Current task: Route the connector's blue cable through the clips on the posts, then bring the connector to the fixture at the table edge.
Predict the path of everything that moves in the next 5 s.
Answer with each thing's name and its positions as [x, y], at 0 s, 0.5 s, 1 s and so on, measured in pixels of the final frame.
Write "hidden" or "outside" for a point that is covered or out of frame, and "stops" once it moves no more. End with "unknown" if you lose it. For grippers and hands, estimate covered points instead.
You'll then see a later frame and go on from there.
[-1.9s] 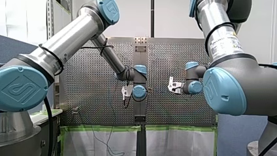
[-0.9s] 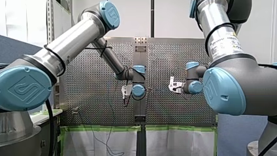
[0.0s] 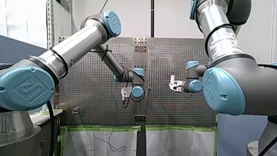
robot's left gripper: [139, 91] [137, 90] [137, 89] [138, 89] [137, 89] [138, 89] [141, 90] [140, 92] [143, 88] [147, 90] [149, 90]

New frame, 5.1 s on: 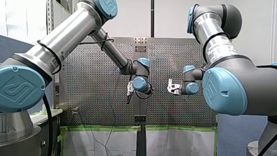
thin blue cable with connector: [115, 110] [115, 110] [115, 110] [115, 110] [115, 109] [115, 109] [115, 109] [115, 109] [116, 109] [116, 107] [119, 104]
robot's left gripper: [149, 90] [150, 90] [148, 83] [139, 81] [140, 76] [137, 69] [133, 69] [127, 78] [123, 83] stops
robot's right gripper: [174, 91] [174, 91] [174, 91] [174, 91] [174, 92] [174, 91] [174, 91] [174, 92] [176, 87] [180, 81] [189, 73]

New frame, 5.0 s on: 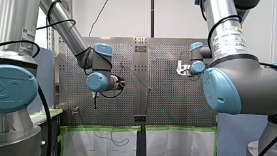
thin blue cable with connector: [119, 104] [120, 100] [122, 99] [123, 99] stops
robot's left gripper: [122, 84] [122, 84] [121, 84] [120, 85] [120, 85] [118, 86] stops
robot's right gripper: [189, 73] [193, 60] [200, 63] [209, 68] [209, 66] [207, 63] [210, 67] [208, 67] [205, 66] stops

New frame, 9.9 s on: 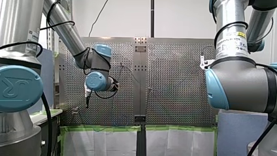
robot's left gripper: [115, 86] [115, 86] [115, 86] [115, 86] [115, 85] [112, 84] [113, 82] [113, 82] [114, 80] [112, 81] [112, 81]
robot's right gripper: [207, 66] [209, 66] [209, 66] [213, 68] [207, 67] [199, 68] [190, 77] [182, 83] [174, 83] [167, 83] [159, 83]

